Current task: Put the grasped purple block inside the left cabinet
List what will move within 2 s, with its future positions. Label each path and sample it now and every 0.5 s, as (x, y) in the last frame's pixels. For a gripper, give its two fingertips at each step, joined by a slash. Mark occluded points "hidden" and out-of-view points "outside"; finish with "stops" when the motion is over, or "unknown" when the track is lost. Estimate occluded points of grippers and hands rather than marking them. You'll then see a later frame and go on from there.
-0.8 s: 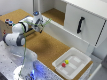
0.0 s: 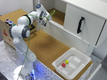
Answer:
gripper: (48, 18)/(47, 17) (52, 18)/(50, 17) (54, 17)/(52, 16) (54, 17)/(51, 16) (52, 17)/(49, 15)

